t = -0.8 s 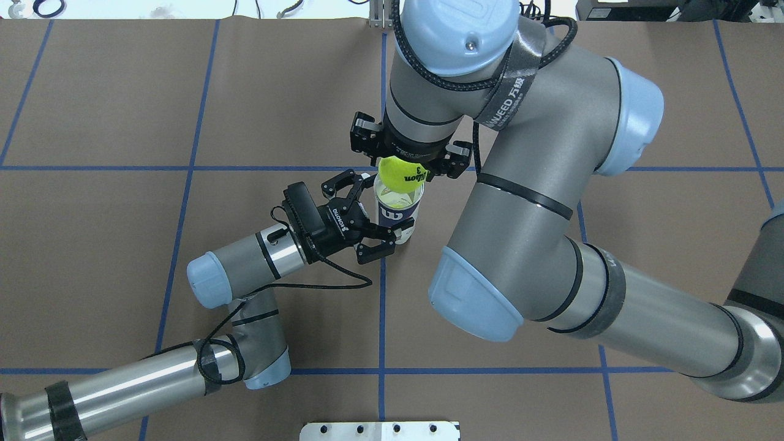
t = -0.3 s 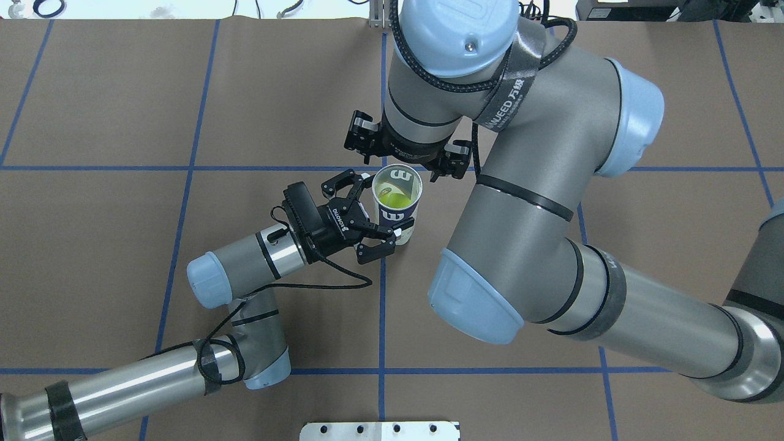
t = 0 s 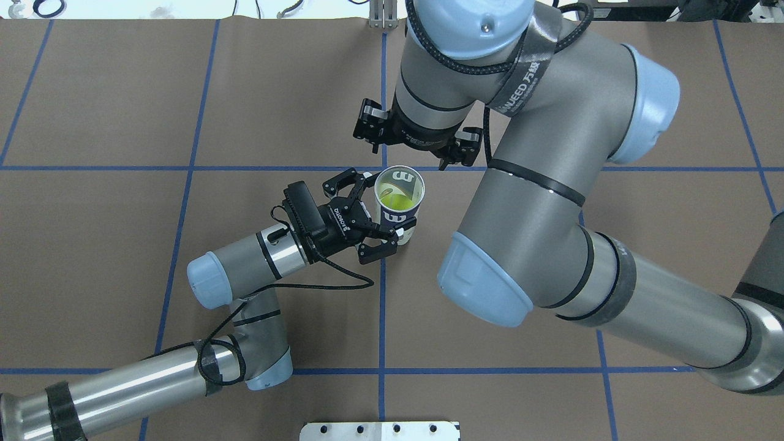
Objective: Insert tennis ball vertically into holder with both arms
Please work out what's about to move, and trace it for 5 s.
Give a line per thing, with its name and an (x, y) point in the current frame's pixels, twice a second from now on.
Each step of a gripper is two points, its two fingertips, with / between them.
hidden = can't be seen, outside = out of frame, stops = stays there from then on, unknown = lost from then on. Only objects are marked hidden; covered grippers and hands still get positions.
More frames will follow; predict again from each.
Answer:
robot's left gripper: (389, 175)/(415, 218) (397, 167)/(423, 212) (395, 144)/(423, 190) (353, 115)/(382, 158) (239, 55)/(274, 89) (159, 20)/(197, 51) (99, 28)/(138, 63) (30, 41)/(69, 76) outside outside outside
robot's right gripper: (379, 148)/(439, 164) (420, 106)/(481, 120) (535, 67)/(594, 70) (647, 54)/(700, 50) (746, 73)/outside outside outside outside outside outside outside

